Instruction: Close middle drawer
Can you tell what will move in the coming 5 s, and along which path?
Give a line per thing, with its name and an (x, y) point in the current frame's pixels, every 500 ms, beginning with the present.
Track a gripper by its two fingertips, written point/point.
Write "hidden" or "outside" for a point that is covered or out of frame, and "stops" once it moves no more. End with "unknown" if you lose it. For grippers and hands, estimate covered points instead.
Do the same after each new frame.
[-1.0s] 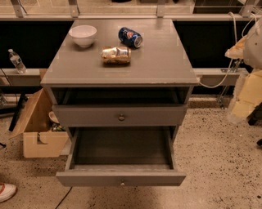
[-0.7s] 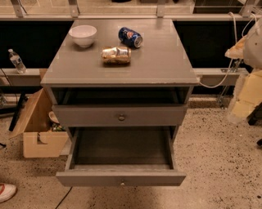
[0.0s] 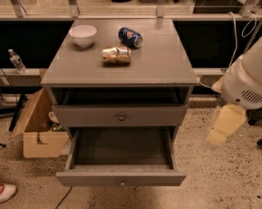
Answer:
gray wooden drawer with knob: (122, 156) (122, 156) (122, 156) (122, 156) (122, 156) (122, 156) (122, 156) (122, 156) (122, 156) (122, 153) (122, 149)
robot gripper: (209, 146)/(212, 88) (183, 171)/(192, 117) (178, 177)/(187, 127) (165, 195)/(172, 150) (156, 200)/(160, 165) (151, 197)/(152, 183) (152, 191)/(151, 189) (153, 194)/(152, 191) (154, 195)/(153, 191) (153, 188)/(152, 185) (151, 181)/(151, 178)

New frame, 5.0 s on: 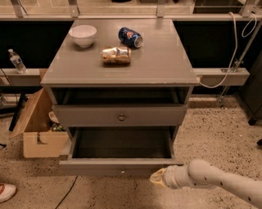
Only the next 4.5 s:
gray wooden drawer with knob: (122, 149) (122, 149) (122, 148) (122, 147) (122, 143) (122, 140) (122, 137) stops
robot gripper: (151, 181)/(151, 178) (150, 179)/(149, 176) (148, 175)/(148, 172) (146, 170)/(146, 167) (144, 164)/(144, 161) (142, 157)/(142, 155) (142, 151)/(142, 148) (141, 147)/(142, 145) stops

